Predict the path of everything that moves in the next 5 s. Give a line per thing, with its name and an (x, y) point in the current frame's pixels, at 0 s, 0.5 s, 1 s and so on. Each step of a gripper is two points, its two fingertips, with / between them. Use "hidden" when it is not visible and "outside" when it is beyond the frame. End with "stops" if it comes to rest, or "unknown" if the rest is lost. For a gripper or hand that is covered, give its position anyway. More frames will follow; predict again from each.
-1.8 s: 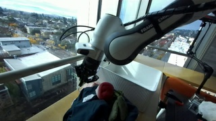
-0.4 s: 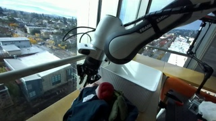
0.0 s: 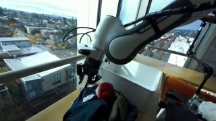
gripper: (81, 84)/(85, 87) (81, 77)/(92, 84) (84, 67)/(95, 74) (89, 69)/(100, 75) (92, 69)/(103, 75) (94, 71)/(99, 73) (96, 71)/(96, 72) (86, 59)/(87, 59) (62, 40)/(63, 40) (87, 86)/(88, 86) (100, 105)/(107, 107)

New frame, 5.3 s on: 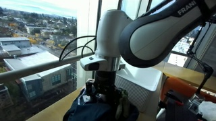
red plush radish with green leaves: (115, 100) (115, 99) (115, 100) (115, 103) (113, 101) (111, 93) (111, 68) (118, 38) (136, 12) hidden hidden
dark navy garment: (97, 108) (97, 107) (97, 107) (97, 108) (97, 108) (98, 106) (98, 96) (98, 83) (109, 59) (132, 31) (147, 29)
gripper: (95, 105)/(108, 109) (87, 82)/(107, 90) (95, 81)/(112, 88) (98, 98)/(115, 104) (99, 102)/(107, 104) (99, 96)/(99, 96) (98, 65)/(98, 65) (106, 37)/(106, 37) (124, 4)/(124, 4) outside outside

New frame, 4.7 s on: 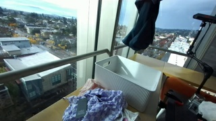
red plush radish with green leaves: hidden hidden (151, 13) (138, 47) (137, 60) (138, 67) (133, 77) stops
dark navy garment: (143, 22) (148, 34) (127, 45) (123, 65) (122, 71) (124, 74) (121, 75) (121, 75) (121, 75) (121, 75) hidden
gripper: outside outside (137, 11)/(137, 11) (126, 46)/(126, 46) (127, 58)/(127, 58) (130, 64)/(130, 65) (124, 63)/(131, 67) (110, 61)/(124, 69) (89, 97)/(110, 105) (84, 109)/(103, 116) (81, 113)/(100, 120)

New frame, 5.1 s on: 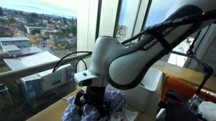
purple checkered garment: (94, 107) (93, 107) (90, 107) (88, 98) (86, 90) (91, 77) (108, 56) (126, 35) (131, 25) (128, 28) (129, 26)
gripper: (81, 113)/(99, 120) (80, 118)/outside (82, 120)/outside (76, 108)/(79, 109) (73, 83)/(75, 84) (83, 39)/(85, 40) outside outside outside outside outside

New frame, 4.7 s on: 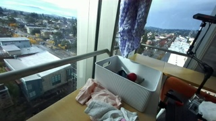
purple checkered garment: (132, 25) (127, 27) (129, 31) (130, 38) (127, 52) (124, 72) (124, 73) (124, 73) (124, 73) (124, 73) hidden
gripper: outside outside outside (134, 3)/(135, 4) (129, 26)/(131, 28) (123, 32)/(131, 39) (110, 42)/(124, 51) (99, 71)/(116, 79) (97, 86)/(114, 93) (96, 104)/(113, 110) (94, 106)/(110, 112)

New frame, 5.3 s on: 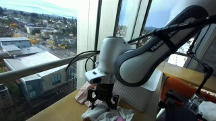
pale pink printed shirt: (96, 95) (93, 96) (91, 96) (87, 97) (82, 99) (82, 81) (81, 63) (94, 56) (109, 52) (122, 50) (124, 64)
light grey towel: (107, 114) (103, 113) (100, 113) (95, 109) (89, 103) (91, 74) (93, 46) (107, 41) (122, 40) (134, 43) (135, 61)
magenta cloth: (120, 119) (117, 119) (114, 119) (108, 119) (100, 120) (98, 118) (95, 116) stops
gripper: (93, 108)/(107, 113) (95, 111)/(101, 112) (93, 112)/(97, 113) (85, 105)/(88, 106) (80, 90)/(84, 92) (77, 65)/(81, 67) (90, 18)/(93, 21) outside outside (134, 23)/(136, 25) (133, 53)/(136, 55)

